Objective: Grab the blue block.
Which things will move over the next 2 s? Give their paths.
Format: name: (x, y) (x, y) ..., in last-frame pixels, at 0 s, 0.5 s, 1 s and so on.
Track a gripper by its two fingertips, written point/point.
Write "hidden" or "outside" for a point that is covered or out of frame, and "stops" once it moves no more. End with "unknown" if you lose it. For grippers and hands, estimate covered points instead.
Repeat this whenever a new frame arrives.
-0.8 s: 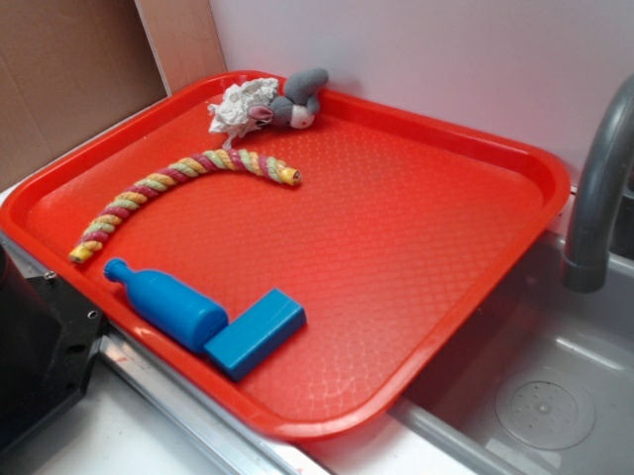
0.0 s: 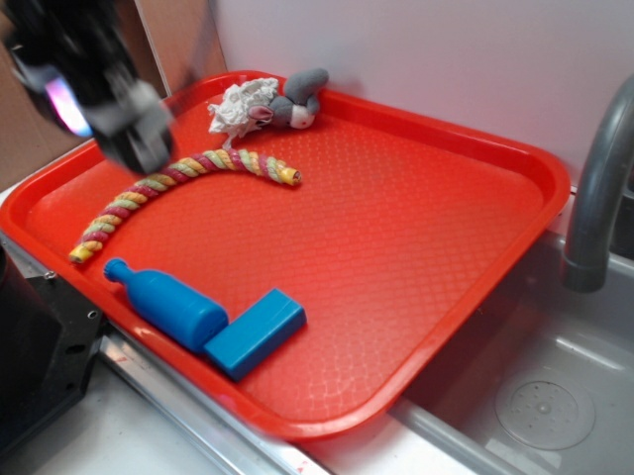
blue rectangular block: (255, 334) (255, 334) (255, 334) (255, 334) (204, 228)
black robot gripper: (147, 168)/(76, 131) (259, 323)/(189, 262) (298, 367)/(234, 303) (299, 368)/(251, 315) (247, 246)/(202, 208)

